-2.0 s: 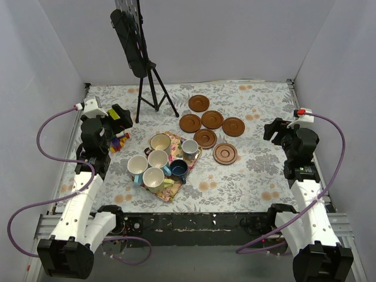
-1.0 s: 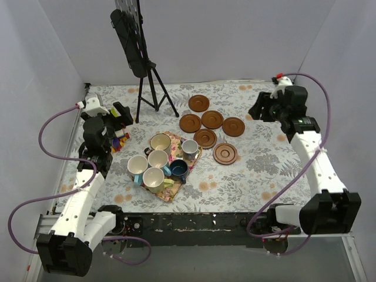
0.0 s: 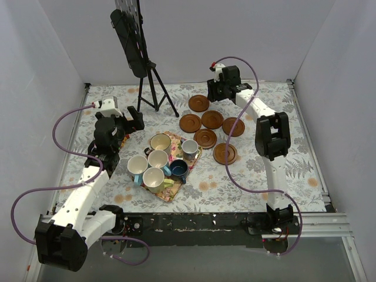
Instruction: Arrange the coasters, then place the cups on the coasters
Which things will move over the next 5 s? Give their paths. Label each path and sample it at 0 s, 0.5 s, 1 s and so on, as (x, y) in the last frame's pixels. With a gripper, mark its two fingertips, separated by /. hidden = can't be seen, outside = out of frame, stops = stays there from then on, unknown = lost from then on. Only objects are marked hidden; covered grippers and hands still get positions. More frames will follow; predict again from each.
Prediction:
brown wooden coaster: (199, 103) (199, 103) (199, 103) (199, 103) (207, 103) (212, 103) (212, 103) (212, 103) (218, 105) (246, 105) (255, 105)
robot's left gripper: (120, 116)/(142, 113) (123, 116)/(144, 113) (127, 115)/(148, 113) (129, 115)/(150, 114) (131, 115)/(152, 115) (132, 115)/(153, 115) (133, 115)/(154, 116) (134, 115)/(155, 116) (135, 116)/(155, 117) (137, 116)/(158, 118) (138, 117)/(159, 119)
robot's right gripper: (208, 98)/(215, 96) (202, 101)/(209, 99) (205, 102)/(212, 101) (206, 103)/(211, 102) (216, 105)/(219, 104) (217, 104)/(226, 103) (215, 96)/(225, 95) (215, 102)/(224, 101) (223, 103)/(229, 103) (253, 105)/(259, 106) (261, 104)/(267, 106)

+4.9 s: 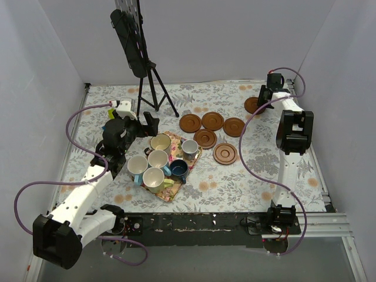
brown wooden coaster: (255, 106) (256, 102) (255, 101) (255, 100) (255, 100) (255, 100) (255, 100) (255, 100) (256, 101) (258, 101) (262, 101)
robot's right gripper: (261, 105)/(267, 106) (262, 101)/(268, 102) (260, 100)/(266, 102) (256, 100)/(266, 102) (259, 92)/(272, 94) (256, 96)/(269, 98) (257, 94)/(269, 96) (257, 99)/(268, 101) (262, 100)/(270, 102) (267, 100)/(274, 102) (274, 101)/(279, 103)

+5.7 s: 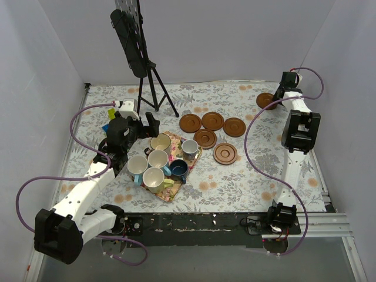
robot's right gripper: (277, 101)/(281, 103) (270, 97)/(279, 101) (258, 93)/(268, 96) (237, 119)/(245, 119) (220, 108)/(228, 106) (218, 118)/(225, 115) (222, 114)/(222, 114) (237, 113)/(237, 113) (226, 111)/(233, 108) (217, 115)/(227, 111) (219, 114)/(225, 111)

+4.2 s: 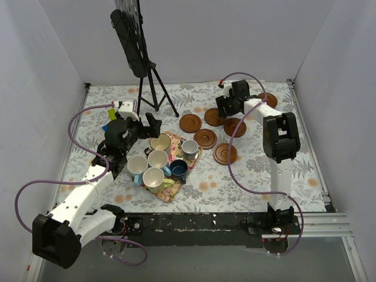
brown wooden coaster: (215, 117) (215, 117) (220, 115) (236, 117) (249, 118) (256, 119) (258, 117) stops
robot's right gripper: (219, 115)/(229, 111) (217, 115)/(225, 111) (225, 112)/(231, 110) (247, 112)/(253, 112) (255, 119)/(262, 120) (262, 119)/(269, 120) (264, 117)/(270, 118) (264, 116)/(270, 117) (264, 116)/(270, 117) (262, 116)/(274, 118) (257, 101)/(268, 102)

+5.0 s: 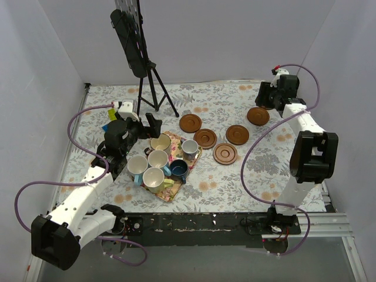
brown wooden coaster: (237, 135) (237, 135) (237, 135) (237, 135) (237, 135) (237, 135) (237, 135) (237, 135) (239, 136) (245, 141) (256, 148)
brown wooden coaster: (190, 123) (190, 123) (190, 123) (190, 123) (190, 123) (190, 123) (208, 118) (219, 120) (221, 123) (225, 128) (237, 133)
robot's right gripper: (256, 100)/(268, 101) (235, 123)/(246, 123) (235, 131)/(247, 133) (208, 112)/(218, 109) (192, 121)/(201, 117) (193, 120)/(200, 117) (214, 116)/(220, 115) (225, 118)/(231, 117) (226, 123)/(232, 122) (232, 127)/(238, 127) (245, 133)/(251, 134)

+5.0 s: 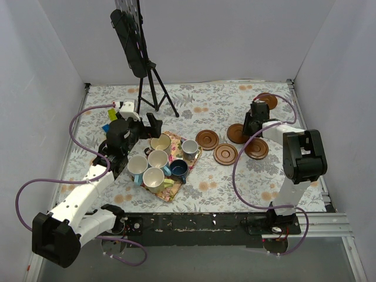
brown wooden coaster: (238, 133) (243, 134) (246, 135) (247, 135) stops
robot's right gripper: (245, 133)/(251, 134) (250, 134)/(256, 136) (254, 134)/(259, 136) (254, 134)/(260, 136) (255, 132)/(261, 134) (255, 132)/(261, 133) (254, 132)/(262, 134) (254, 127)/(266, 130) (255, 128)/(267, 129) (234, 150)/(245, 149) (242, 149)/(255, 150)

